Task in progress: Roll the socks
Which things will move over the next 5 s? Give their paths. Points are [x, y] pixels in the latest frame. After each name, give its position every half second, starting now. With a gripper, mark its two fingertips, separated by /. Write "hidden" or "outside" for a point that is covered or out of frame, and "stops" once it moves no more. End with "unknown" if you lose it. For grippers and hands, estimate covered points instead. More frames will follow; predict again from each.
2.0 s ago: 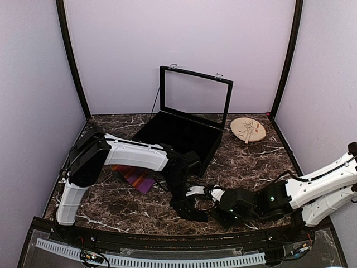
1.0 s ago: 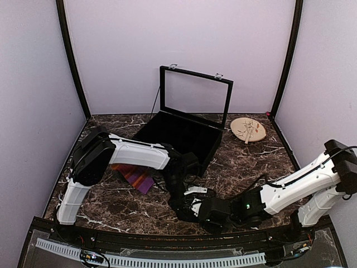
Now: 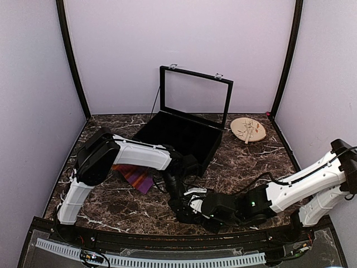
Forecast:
black sock: [190, 216] [189, 217] [188, 216] [188, 216] [187, 215] [189, 215] [193, 215] [195, 212] [195, 192] [194, 161] [189, 154]
robot's left gripper: [190, 220]/[189, 223] [190, 221]/[189, 223] [190, 221]/[189, 223] [190, 219]/[189, 222] [188, 216]/[188, 218] [184, 213]/[185, 216] [179, 207]/[181, 210] [176, 199]/[178, 203] [167, 169]/[170, 176] [143, 145]/[152, 154] [127, 134]/[139, 142]
robot's right gripper: [195, 220]/[201, 210] [195, 226]/[200, 215] [192, 224]/[197, 215] [193, 221]/[194, 219] [192, 220]/[193, 219] [194, 220]/[195, 219] [200, 221]/[201, 220] [202, 218]/[203, 217] [203, 201]/[205, 200] [190, 158]/[191, 157] [184, 145]/[185, 144]

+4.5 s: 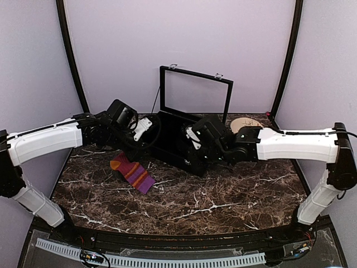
black sock: [194, 159] [189, 154] [184, 149] [182, 149] [182, 151] stops
robot's left gripper: [142, 145]/[150, 154] [127, 134]/[139, 142] [125, 133]/[137, 141] [125, 132]/[137, 140] stops
robot's right gripper: [189, 155]/[191, 154] [183, 145]/[184, 144] [182, 146]/[183, 146] [181, 151]/[182, 150] [181, 154]/[182, 153] [180, 154]/[182, 154] [182, 154]/[183, 154] [179, 155]/[183, 153] [179, 154]/[185, 152] [185, 141]/[190, 139] [179, 139]/[179, 139]

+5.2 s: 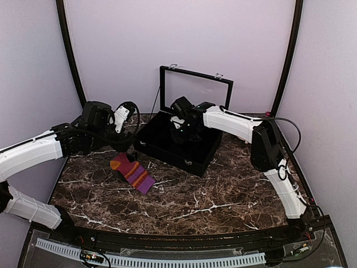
red, purple and orange striped sock: [133, 173] [133, 173] [133, 173] [133, 173] [133, 173] [133, 173] [133, 173] [132, 173] [131, 172] [126, 171] [120, 160]
robot's left gripper: [124, 129]/[136, 138] [124, 129]/[136, 137] [124, 129]/[136, 137] [121, 131]/[135, 139] [107, 142]/[122, 144] [104, 157]/[119, 155] [108, 164]/[121, 160] [113, 163]/[122, 161] [117, 161]/[118, 161] [115, 156]/[116, 156] [111, 142]/[112, 142]
robot's right gripper: [176, 143]/[177, 143] [176, 148]/[177, 148] [177, 152]/[179, 152] [175, 129]/[181, 128] [194, 144]/[202, 142] [191, 162]/[199, 160] [186, 169]/[194, 167] [182, 168]/[190, 166] [182, 169]/[190, 166] [181, 169]/[189, 166] [181, 174]/[188, 171]

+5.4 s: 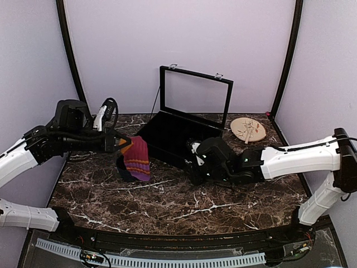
red, purple and orange striped sock: [136, 157] [186, 191] [196, 200] [195, 197] [191, 193] [190, 194] [189, 194] [197, 201] [205, 202] [210, 201] [211, 201]
robot's left gripper: [130, 142]/[131, 142] [184, 179]/[184, 179] [193, 186]/[192, 186] [191, 182]/[191, 182] [187, 179]/[187, 179] [186, 179]/[185, 179] [185, 181]/[185, 181] [177, 174]/[176, 175] [182, 183]/[183, 185] [191, 207]/[193, 212] [199, 208]/[201, 214]
robot's right gripper: [185, 171]/[193, 168] [209, 163]/[218, 162] [216, 174]/[229, 172] [211, 191]/[223, 187] [206, 198]/[218, 191] [200, 197]/[213, 187] [196, 189]/[197, 188] [207, 187]/[207, 187] [227, 186]/[227, 186] [233, 184]/[233, 184] [233, 189]/[233, 189]

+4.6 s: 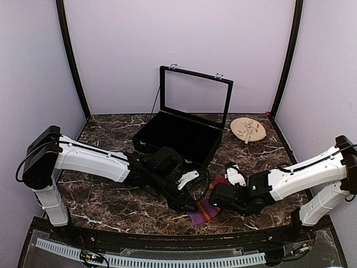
red, purple and orange striped sock: [211, 200] [211, 202] [208, 199] [205, 196] [204, 194] [203, 194] [202, 193] stops
dark blue mug: [128, 166] [128, 166] [128, 166] [128, 166] [123, 165] [117, 164] [110, 162] [104, 160] [98, 159] [93, 158] [88, 158]
robot's left gripper: [194, 205]/[197, 211] [201, 210]/[204, 216] [199, 210]/[202, 215] [187, 204]/[190, 208] [175, 199]/[178, 202] [170, 183]/[180, 192] [147, 171]/[156, 176] [136, 165]/[147, 169] [117, 161]/[128, 160] [96, 164]/[106, 161] [115, 158]/[126, 156]
robot's right gripper: [233, 186]/[233, 186] [233, 190]/[233, 190] [233, 190]/[233, 190] [237, 187]/[243, 186] [238, 187]/[248, 185] [234, 183]/[245, 182] [229, 180]/[241, 179] [228, 177]/[240, 176] [228, 177]/[240, 176] [227, 177]/[241, 176] [237, 177]/[254, 179]

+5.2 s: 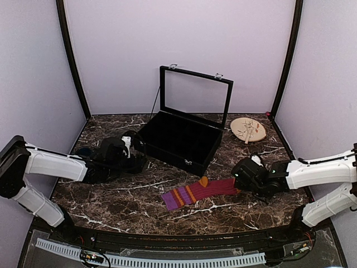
robot's left gripper: [136, 159]/[147, 160] [171, 179]/[179, 186] [174, 187]/[181, 195] [173, 193]/[180, 201] [174, 192]/[181, 200] [174, 192]/[181, 199] [171, 191]/[179, 199] [170, 191]/[177, 199] [167, 191]/[176, 200] [163, 192]/[171, 200] [158, 197]/[164, 204]
robot's right gripper: [238, 176]/[255, 179] [241, 177]/[256, 182] [237, 180]/[252, 185] [240, 183]/[249, 186] [236, 183]/[244, 186] [236, 189]/[236, 189] [247, 191]/[247, 191] [246, 190]/[246, 190] [243, 183]/[243, 183] [243, 181]/[243, 181] [231, 175]/[231, 175]

